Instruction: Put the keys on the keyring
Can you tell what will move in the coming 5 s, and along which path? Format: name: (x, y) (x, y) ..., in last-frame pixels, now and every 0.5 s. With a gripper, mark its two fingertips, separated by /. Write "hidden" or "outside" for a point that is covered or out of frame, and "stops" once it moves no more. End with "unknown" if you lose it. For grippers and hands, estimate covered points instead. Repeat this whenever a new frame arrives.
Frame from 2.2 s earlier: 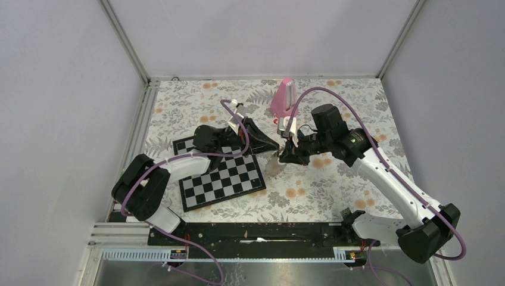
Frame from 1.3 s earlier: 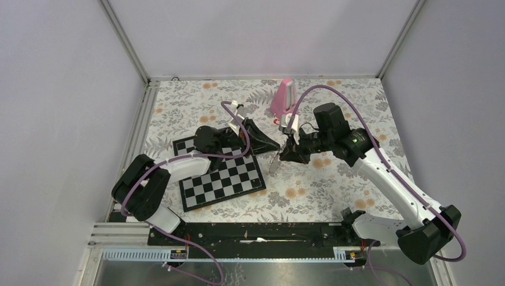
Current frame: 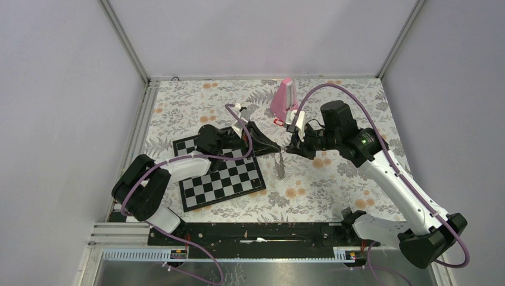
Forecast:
large metal keyring: (279, 165) (285, 163) (291, 163) (295, 166) (302, 165) (307, 170) stops
robot's left gripper: (281, 149)/(281, 149) (282, 147)/(281, 153) (267, 128)/(271, 141) (254, 119)/(262, 132) (252, 121)/(261, 133) (252, 125)/(260, 137) (246, 126)/(256, 138) (239, 122)/(251, 135) (241, 126)/(252, 138) stops
robot's right gripper: (287, 150)/(287, 149) (292, 148)/(292, 148) (300, 155)/(300, 154) (315, 155)/(316, 154) (330, 167)/(331, 167) (335, 174)/(336, 173) (334, 173)/(344, 164) (326, 156)/(337, 150) (324, 162)/(333, 159) (325, 165)/(332, 164) (326, 167)/(329, 166)

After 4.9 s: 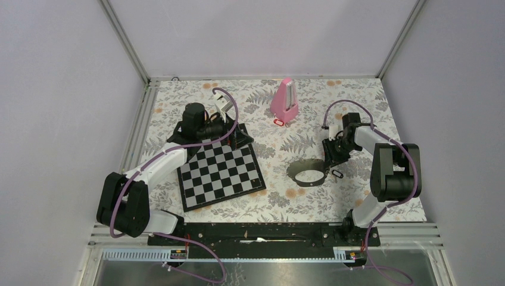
large metal keyring: (308, 171) (308, 171) (307, 167) (308, 154) (303, 153) (297, 153) (291, 153) (280, 157) (287, 153) (280, 165) (278, 160)
key with black tag: (337, 173) (337, 173) (334, 170) (319, 150) hidden hidden hidden hidden hidden hidden hidden
robot's left gripper: (243, 127)/(253, 139) (243, 128)/(254, 140) (244, 130)/(254, 142) (250, 122)/(258, 138) (272, 123)/(275, 139) (283, 131)/(283, 142) (285, 134)/(285, 138) (287, 138)/(287, 138) (282, 139)/(282, 139) (279, 147)/(279, 147) (280, 147)/(280, 147)
robot's right gripper: (325, 167)/(330, 166) (328, 163)/(329, 163) (327, 157)/(327, 157) (319, 140)/(319, 140) (302, 131)/(302, 131) (289, 135)/(289, 135) (287, 138)/(287, 138) (287, 138)/(287, 138) (289, 139)/(290, 131) (283, 149)/(284, 138) (281, 146)/(281, 143)

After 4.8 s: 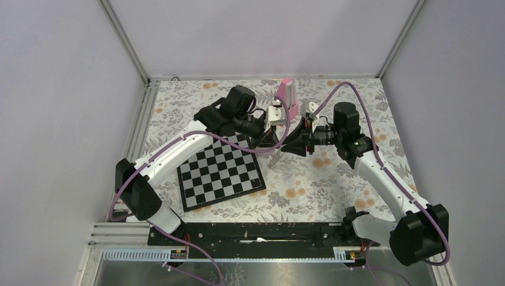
key with black tag: hidden (285, 151) (273, 142) (270, 142) (266, 143) (265, 144) (263, 145) hidden hidden hidden hidden
robot's left gripper: (280, 147)/(280, 147) (280, 146)/(280, 146) (269, 123)/(268, 133) (274, 127)/(272, 135) (275, 132)/(275, 136) (276, 134)/(276, 135) (277, 135)/(276, 137) (276, 136)/(276, 136) (276, 134)/(276, 134) (275, 146)/(275, 146) (277, 145)/(277, 145)
robot's right gripper: (281, 149)/(281, 142) (280, 144)/(280, 144) (278, 132)/(278, 132) (276, 130)/(276, 130) (276, 130)/(276, 130) (276, 131)/(276, 131) (276, 133)/(276, 133) (276, 134)/(276, 134) (278, 141)/(280, 132) (279, 144)/(280, 138) (278, 148)/(279, 141)

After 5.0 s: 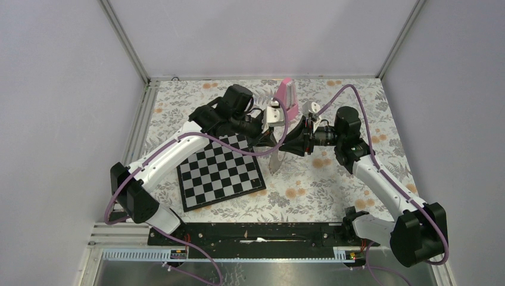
key with black tag: hidden hidden hidden (274, 141) (271, 143) hidden hidden hidden (272, 153) hidden hidden
robot's left gripper: (277, 145)/(277, 145) (278, 145)/(278, 145) (278, 143)/(278, 145) (274, 133)/(274, 140) (277, 130)/(276, 134) (277, 134)/(277, 138) (279, 138)/(279, 138) (276, 143)/(276, 143) (278, 148)/(278, 148) (279, 147)/(279, 147) (268, 132)/(268, 141)
robot's right gripper: (279, 148)/(279, 141) (278, 148)/(278, 145) (277, 145)/(277, 145) (279, 134)/(279, 134) (279, 134)/(279, 134) (279, 134)/(279, 134) (279, 137)/(279, 135) (281, 144)/(282, 135) (279, 147)/(280, 139) (279, 145)/(279, 145) (280, 135)/(280, 135)

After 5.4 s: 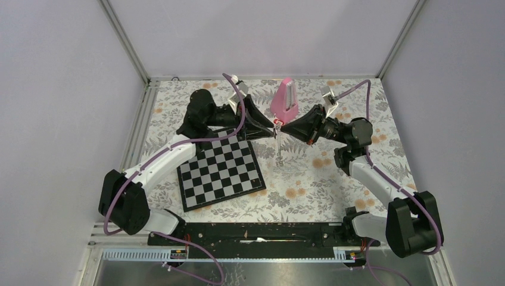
large metal keyring: (279, 148) (278, 148) (280, 148) (279, 147) (279, 148) (276, 153) (270, 159) (266, 163) (265, 166) stops
robot's left gripper: (274, 125)/(274, 133) (279, 126)/(278, 132) (281, 127)/(280, 130) (281, 128)/(281, 129) (282, 130)/(282, 130) (280, 141)/(280, 141) (276, 152)/(276, 152) (267, 153)/(267, 153) (262, 155)/(262, 155) stops
robot's right gripper: (281, 127)/(281, 127) (282, 124)/(282, 124) (283, 125)/(283, 125) (283, 126)/(283, 126) (283, 127)/(283, 126) (282, 143)/(283, 134) (285, 150)/(286, 140) (288, 138)/(291, 129) (287, 126)/(292, 120) (284, 130)/(289, 124) (282, 129)/(286, 123)

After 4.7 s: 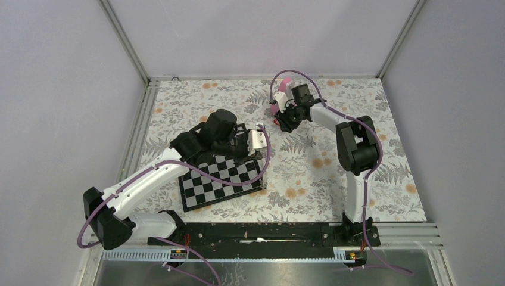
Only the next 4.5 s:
large metal keyring: (263, 170) (263, 168) (262, 169) (263, 169) (261, 170) (262, 169) (267, 163) (268, 160) (273, 158) (274, 159)
key with red tag: (279, 122) (279, 122) (279, 122) (279, 123) (280, 126) (285, 133) (289, 141) (285, 145) (281, 146) (278, 146)
robot's left gripper: (262, 158)/(262, 158) (263, 157)/(263, 157) (263, 157)/(263, 157) (263, 157)/(263, 157) (263, 157)/(263, 157) (263, 157)/(263, 157) (263, 151)/(263, 151) (266, 148)/(266, 148) (271, 146)/(271, 146) (274, 145)/(274, 145)
robot's right gripper: (282, 130)/(286, 125) (282, 127)/(286, 121) (282, 128)/(285, 123) (283, 126)/(285, 123) (285, 126)/(285, 126) (291, 136)/(291, 136) (292, 141)/(292, 141) (287, 138)/(287, 138) (282, 141)/(282, 141) (279, 142)/(279, 142)

